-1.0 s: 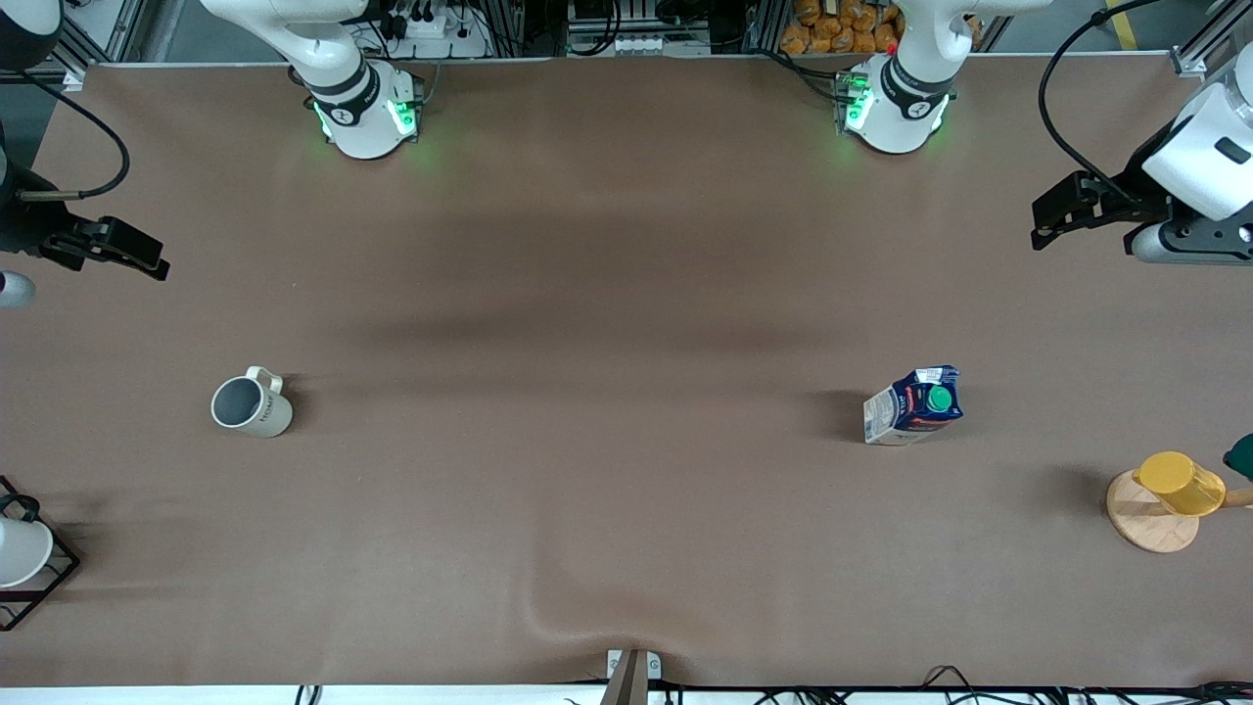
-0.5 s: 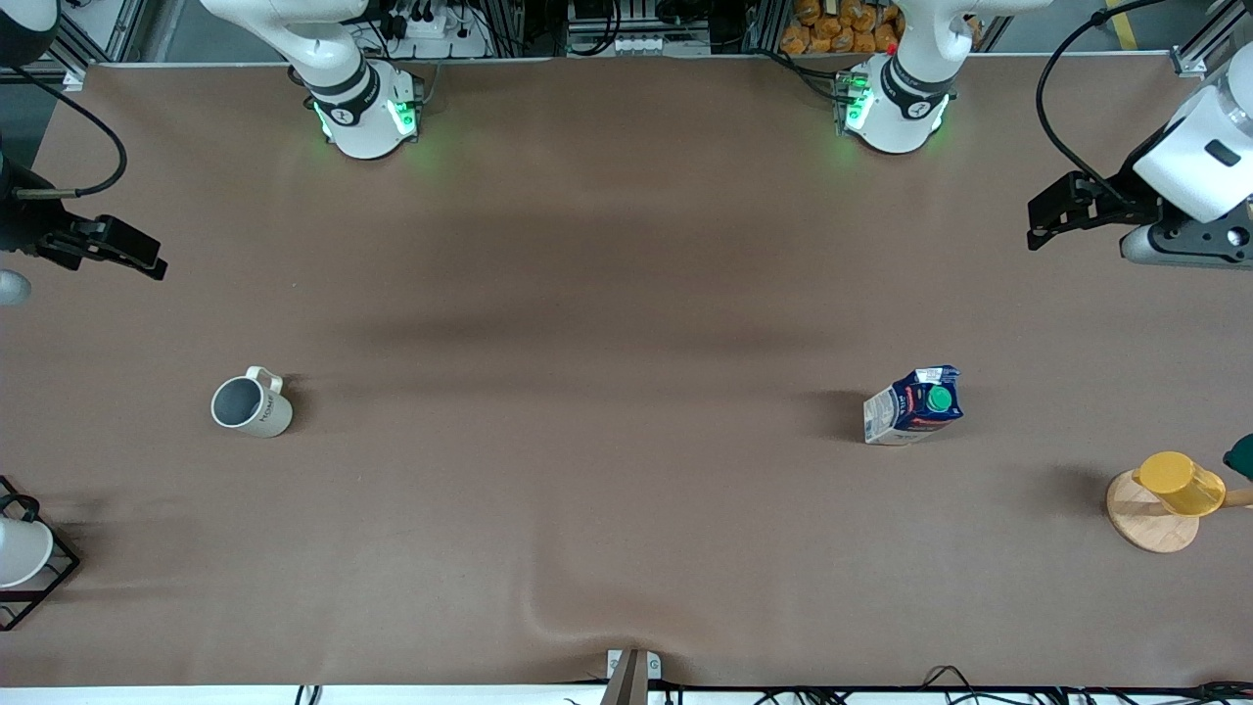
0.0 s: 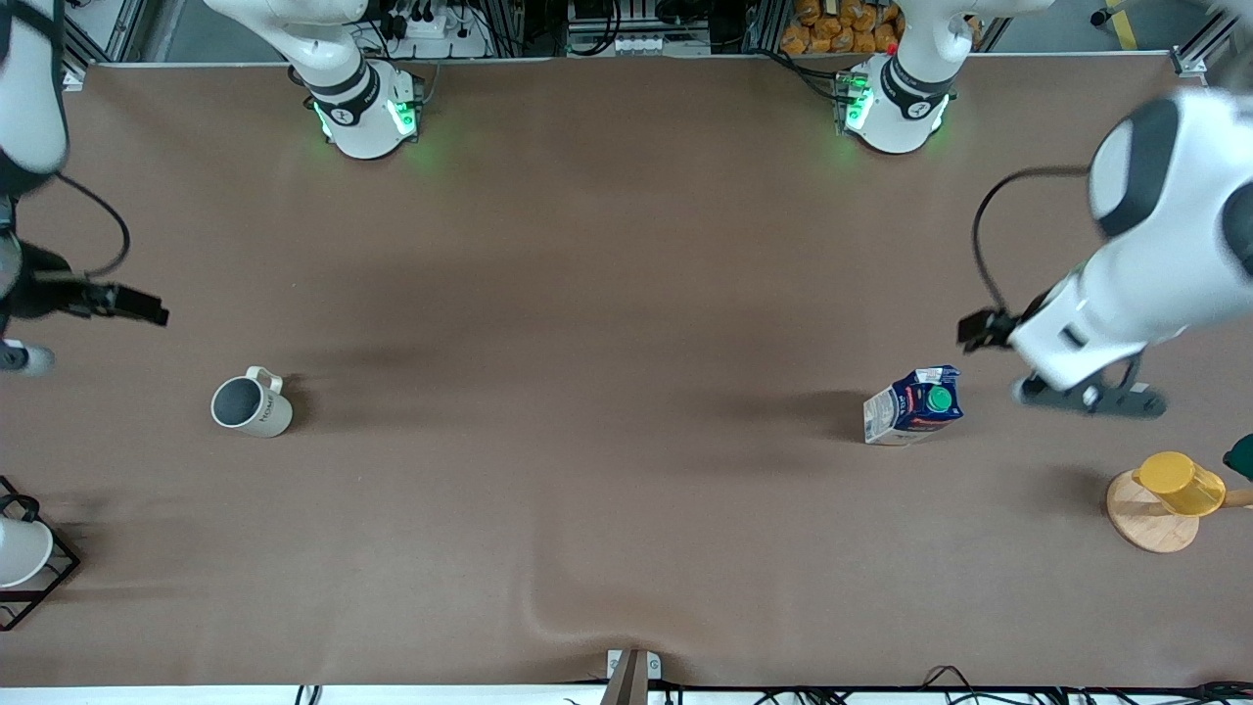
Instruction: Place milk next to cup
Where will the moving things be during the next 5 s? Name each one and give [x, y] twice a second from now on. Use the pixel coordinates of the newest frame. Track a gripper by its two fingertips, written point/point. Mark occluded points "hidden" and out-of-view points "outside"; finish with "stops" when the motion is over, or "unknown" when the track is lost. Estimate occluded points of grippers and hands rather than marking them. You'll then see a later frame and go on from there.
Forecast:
grey-white mug: [253, 403] [253, 403] [253, 403] [254, 403] [344, 397] [445, 390] [548, 389] [617, 404] [629, 407] stops
blue and white milk carton: [912, 407] [912, 407] [912, 407] [912, 407] [911, 413] [910, 418] [908, 423] [908, 423] [899, 421] [863, 410] [751, 334]
robot's left gripper: [970, 347]/[1046, 355] [935, 407]/[999, 408] [912, 397]/[972, 398] [899, 390]/[958, 391] [913, 396]/[939, 397] [916, 406]/[935, 407] [919, 409]/[939, 410] [919, 409]/[939, 410] [919, 409]/[939, 410] [877, 393]/[897, 393] [754, 307]/[774, 304]
robot's right gripper: [93, 309]/[163, 317] [154, 363]/[211, 372] [176, 392]/[227, 398] [213, 401]/[227, 402] [249, 391]/[251, 392] [380, 373]/[382, 374] [529, 371]/[530, 373] [607, 385]/[608, 386] [591, 374]/[607, 392] [431, 350]/[475, 394] [235, 367]/[296, 390]

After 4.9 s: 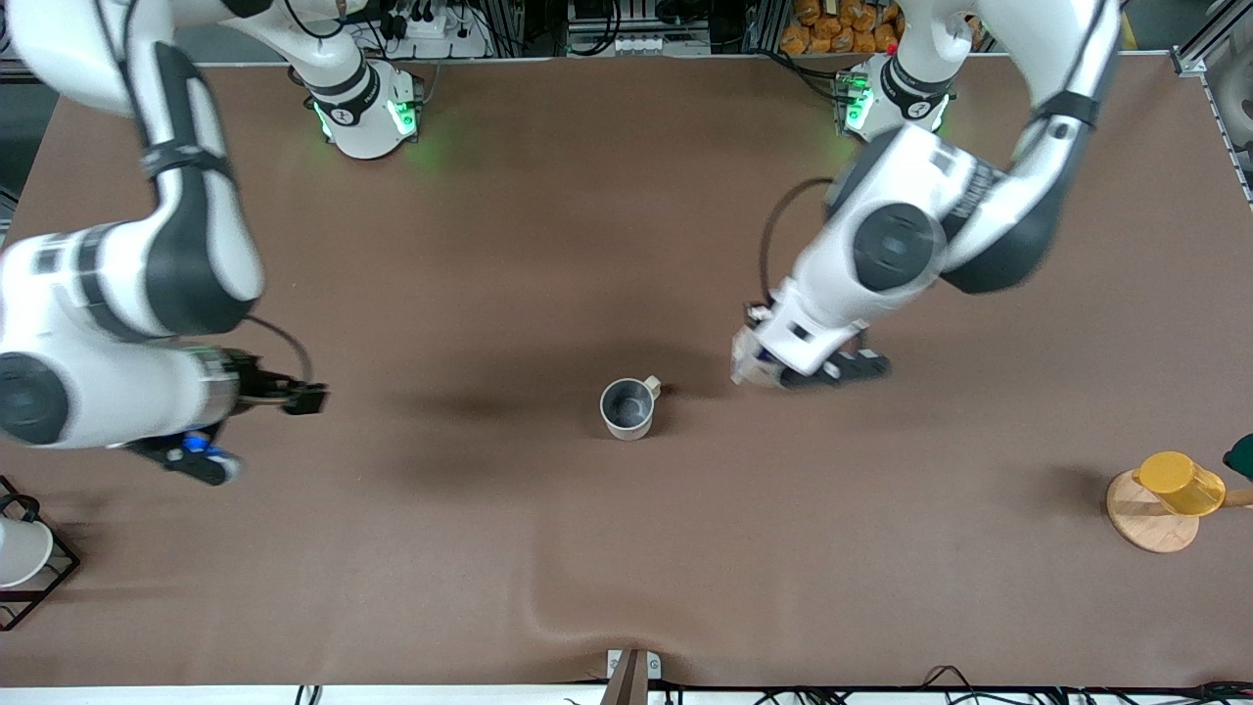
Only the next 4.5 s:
blue and white milk carton: [767, 347] [667, 272] [650, 300] [633, 327] [627, 342] stops
robot's left gripper: [773, 325]/[793, 322] [654, 239]/[673, 236] [626, 285]/[644, 281] [618, 305]/[636, 301] [618, 319]/[636, 315] [618, 323]/[636, 319] [602, 338]/[647, 328] [589, 322]/[649, 310] [696, 333]/[764, 316] [905, 352]/[981, 343]
robot's right gripper: [259, 363]/[319, 389] [158, 371]/[220, 385] [142, 307]/[205, 321] [109, 280]/[176, 294] [77, 281]/[148, 296] stops

